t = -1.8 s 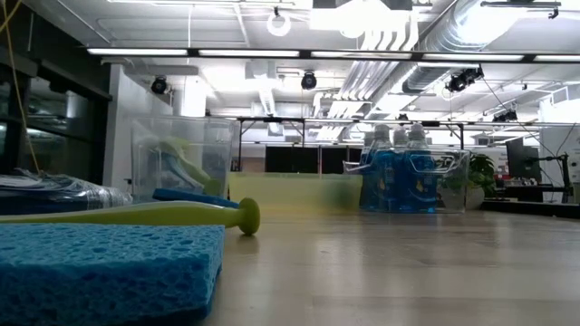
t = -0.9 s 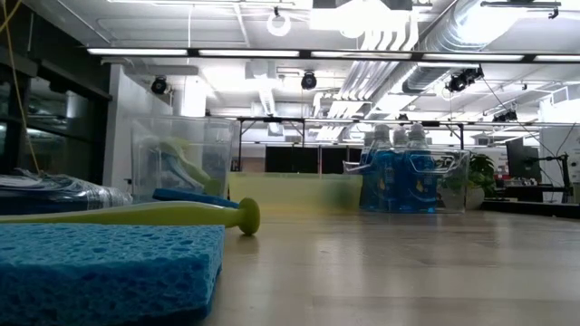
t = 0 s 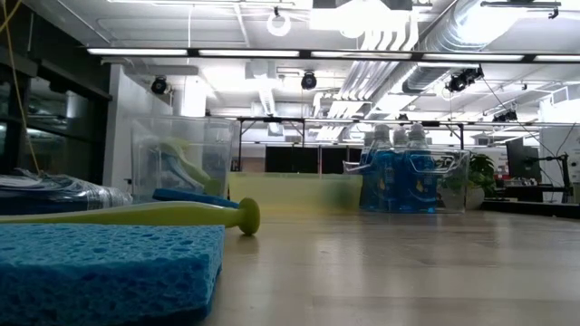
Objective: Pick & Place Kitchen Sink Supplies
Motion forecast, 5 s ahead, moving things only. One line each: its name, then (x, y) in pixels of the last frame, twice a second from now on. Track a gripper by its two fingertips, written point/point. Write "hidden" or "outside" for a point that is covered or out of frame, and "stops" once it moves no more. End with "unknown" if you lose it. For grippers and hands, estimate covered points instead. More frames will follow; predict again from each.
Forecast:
blue dish brush: hidden (276, 1) (246, 5) (211, 26) (199, 76) (200, 103) (198, 131) (193, 154) stops
robot's right gripper: outside outside outside outside (195, 69)/(197, 72) (198, 105)/(201, 108) (197, 107)/(202, 112) (192, 90)/(200, 100) (199, 46)/(209, 58) (215, 65)/(225, 67) (205, 131)/(216, 128)

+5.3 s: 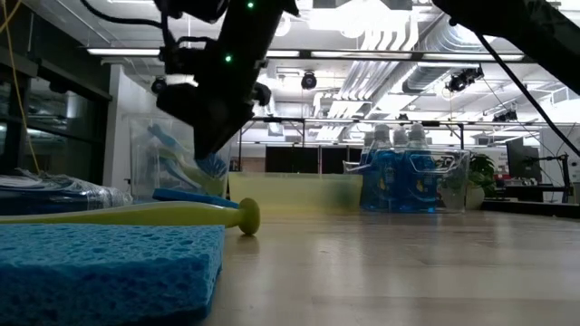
blue sponge: (196, 198) (196, 198) (196, 198) (196, 198) (197, 198) (201, 198) (203, 198) stops
robot's right gripper: (204, 157)/(215, 150) (208, 169)/(219, 159) (207, 170)/(219, 160) (208, 177)/(220, 167) (211, 190)/(221, 180) (221, 193)/(226, 188) (222, 191)/(222, 191) (217, 179)/(218, 179) (209, 193)/(225, 184) (214, 210)/(228, 197) (228, 208)/(231, 204)

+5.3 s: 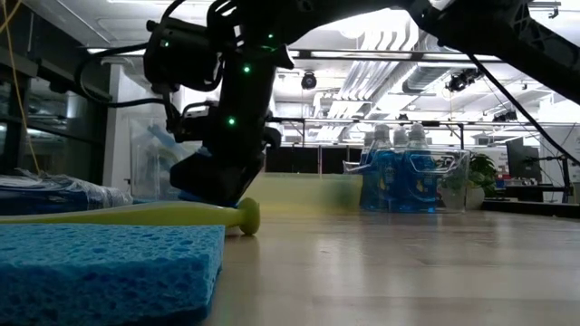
blue sponge: (208, 197) (240, 165) (271, 132) (273, 105) (232, 86) (207, 75) hidden hidden hidden (298, 23) (316, 41)
robot's right gripper: (229, 210)/(230, 209) (239, 156)/(239, 156) (276, 99)/(276, 99) (289, 106)/(289, 106) (244, 87)/(244, 87) (205, 45)/(205, 45) outside outside outside (279, 15)/(279, 15) (324, 26)/(324, 26)

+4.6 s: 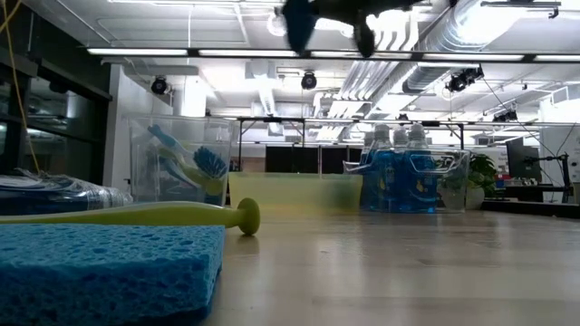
blue sponge: (298, 23) (321, 46) (307, 115) (307, 140) (308, 154) (310, 155) (307, 161) (298, 181) (288, 202) stops
robot's left gripper: outside outside outside (156, 2)/outside (153, 3)/outside (153, 3)/outside (153, 3)/outside (153, 2)/outside (153, 2)/outside (152, 4)/outside (121, 51)/(131, 30)
robot's right gripper: (301, 14)/(301, 14) (321, 39)/(321, 39) (306, 106)/(306, 106) (306, 136)/(306, 136) (306, 146)/(306, 146) (307, 148)/(307, 148) (306, 147)/(310, 149) (298, 140)/(305, 145) (261, 83)/(265, 91) (255, 51)/(258, 60) (271, 39)/(273, 48)

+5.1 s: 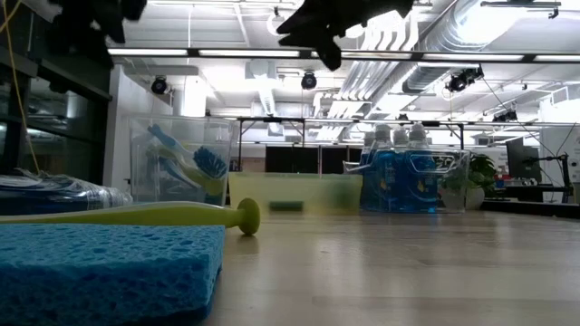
blue dish soap bottle: (51, 197) (51, 197) (51, 197) (51, 197) (51, 197) (51, 197) (51, 197) (57, 197) (66, 196) (70, 196) (71, 196)
robot's left gripper: (115, 65)/(127, 42) (92, 98)/(111, 74) (34, 126)/(61, 102) (41, 158)/(88, 127) (21, 159)/(79, 125) (11, 156)/(71, 120) (3, 163)/(64, 133) outside/(33, 169) (42, 197)/(101, 163) (65, 197)/(116, 161) (57, 194)/(100, 151)
robot's right gripper: (276, 33)/(278, 42) (318, 18)/(318, 27) (343, 25)/(343, 32) (348, 31)/(348, 38) (357, 60)/(357, 66) stops

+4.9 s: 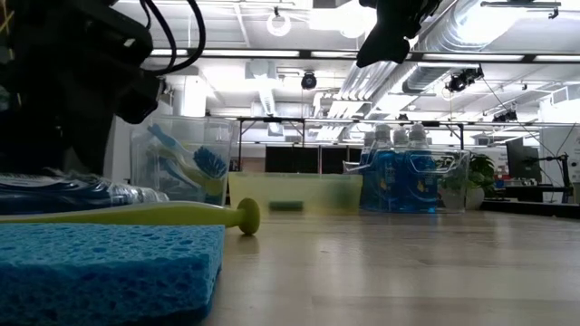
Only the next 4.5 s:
blue dish soap bottle: (71, 196) (72, 196) (76, 196) (79, 196) (80, 196) (78, 195) (67, 191) (74, 171) (151, 111) (290, 19)
robot's left gripper: (53, 195)/(100, 155) (29, 215)/(72, 175) (55, 198)/(94, 156) (76, 183)/(101, 155) (65, 174)/(87, 148) (46, 205)/(64, 189) (8, 249)/(8, 260) (16, 212)/(11, 222) (196, 110)/(210, 90) outside
robot's right gripper: (358, 61)/(357, 66) (357, 61)/(357, 66) (358, 62)/(358, 68) (362, 64)/(362, 69) (364, 64)/(364, 70) (364, 64)/(364, 70) (372, 57)/(371, 63) (394, 27)/(392, 37) outside outside

